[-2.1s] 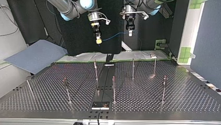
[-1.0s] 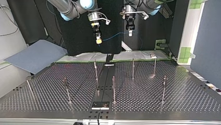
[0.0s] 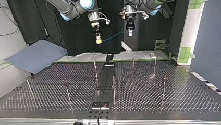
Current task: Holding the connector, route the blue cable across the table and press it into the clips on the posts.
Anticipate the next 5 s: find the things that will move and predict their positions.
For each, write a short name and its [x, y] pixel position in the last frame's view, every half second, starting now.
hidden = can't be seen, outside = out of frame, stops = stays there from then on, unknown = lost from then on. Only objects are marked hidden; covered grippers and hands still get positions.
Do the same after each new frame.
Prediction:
blue cable with connector: [129, 33] [129, 33] [130, 32] [131, 33] [132, 34] [132, 35] [135, 40] [139, 42] [143, 45] [147, 49] [152, 56]
robot's left gripper: [130, 35] [131, 35] [131, 35] [134, 35] [135, 36] [136, 37] [141, 42] [151, 49] [163, 47] [162, 55] [170, 64]
robot's right gripper: [99, 41] [100, 41] [101, 38] [101, 38] [101, 38] [102, 41] [105, 48] [110, 53] [115, 55] [118, 59] [120, 63]

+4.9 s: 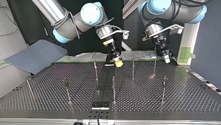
blue cable with connector: [151, 55] [155, 63] [156, 67] [158, 70] [160, 74] [160, 76] [160, 78] [160, 77] [159, 76] stops
robot's left gripper: [168, 62] [175, 74] [177, 77] [177, 80] [178, 84] [180, 89] [176, 89] [176, 87] [175, 82] [168, 70] [165, 67]
robot's right gripper: [119, 63] [122, 65] [124, 69] [128, 75] [129, 77] [129, 78] [129, 78] [129, 79] [129, 78] [128, 79] [127, 79]

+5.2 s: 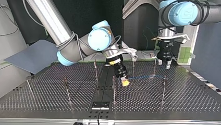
blue cable with connector: [157, 76] [157, 76] [157, 76] [157, 76] [157, 77] [158, 76] [159, 72] [159, 70] [160, 67] [163, 65] [163, 65]
robot's left gripper: [165, 66] [161, 71] [158, 78] [154, 84] [154, 83] [156, 82] [155, 73] [151, 65] [148, 56] [144, 53] [142, 58]
robot's right gripper: [125, 80] [124, 81] [124, 81] [124, 81] [124, 81] [125, 80] [126, 73] [124, 65] [121, 59] [118, 58] [116, 59]

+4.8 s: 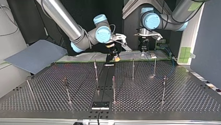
blue cable with connector: [163, 64] [163, 66] [162, 67] [160, 71] [158, 73] [158, 75] [157, 77] [156, 79] [155, 81] stops
robot's left gripper: [143, 56] [142, 59] [143, 63] [144, 67] [145, 71] [145, 69] [142, 62] [138, 60] [131, 57] [123, 59] [122, 63]
robot's right gripper: [117, 57] [116, 60] [115, 62] [112, 63] [109, 65] [109, 64] [106, 64] [106, 64] stops

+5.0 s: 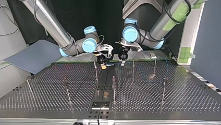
blue cable with connector: [154, 81] [154, 81] [154, 81] [154, 81] [153, 80] [153, 79] [151, 78] [149, 77] [149, 76] [148, 74] [147, 72]
robot's left gripper: [122, 63] [120, 66] [121, 66] [121, 66] [123, 64] [124, 68] [126, 73] [126, 79] [123, 77] [124, 82] [125, 89]
robot's right gripper: [104, 65] [104, 65] [104, 65] [104, 66] [102, 66] [99, 67] [94, 69] [88, 72] [91, 73] [91, 75] [88, 78]

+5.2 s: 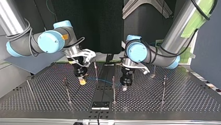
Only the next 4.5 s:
blue cable with connector: [146, 71] [146, 69] [145, 68] [143, 64] [142, 61] [141, 60] stops
robot's left gripper: [125, 90] [126, 89] [128, 84] [125, 74] [118, 72] [102, 68] [100, 75] [100, 79] [99, 84] [100, 84]
robot's right gripper: [85, 79] [82, 80] [82, 80] [82, 80] [79, 81] [77, 81] stops

